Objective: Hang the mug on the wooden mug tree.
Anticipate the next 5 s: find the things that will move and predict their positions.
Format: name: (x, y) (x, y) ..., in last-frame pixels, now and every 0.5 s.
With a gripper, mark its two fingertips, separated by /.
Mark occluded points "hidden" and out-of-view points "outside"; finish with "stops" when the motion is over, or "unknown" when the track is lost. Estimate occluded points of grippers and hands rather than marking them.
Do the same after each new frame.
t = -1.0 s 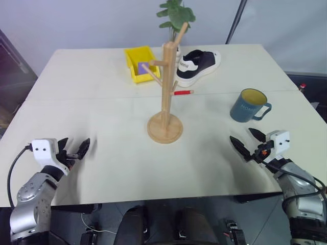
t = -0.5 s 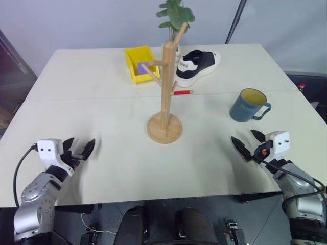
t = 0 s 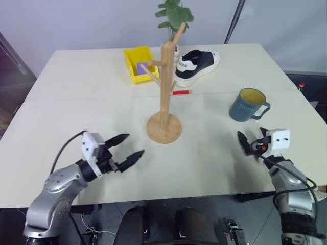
teal mug with yellow interior: (248, 105) (248, 105) (247, 104) (245, 103) (243, 107) (241, 112) (240, 114) (239, 114) (235, 114) (199, 114) (184, 112)
left gripper: (129, 134)/(144, 150) (159, 136)/(171, 161) (155, 139)/(168, 163) (154, 139)/(166, 164) (151, 135)/(163, 159) (151, 130)/(164, 153) (151, 127)/(165, 150) (152, 126)/(165, 148) (149, 125)/(163, 147) (129, 118)/(143, 138) (123, 112)/(137, 132)
right gripper: (238, 131)/(260, 128) (254, 122)/(272, 125) (254, 114)/(267, 112) (257, 110)/(265, 106) (257, 109)/(263, 105) (254, 117)/(259, 114) (250, 121)/(257, 118) (250, 119)/(255, 117) (247, 118)/(252, 116) (214, 100)/(216, 96) (198, 95)/(201, 88)

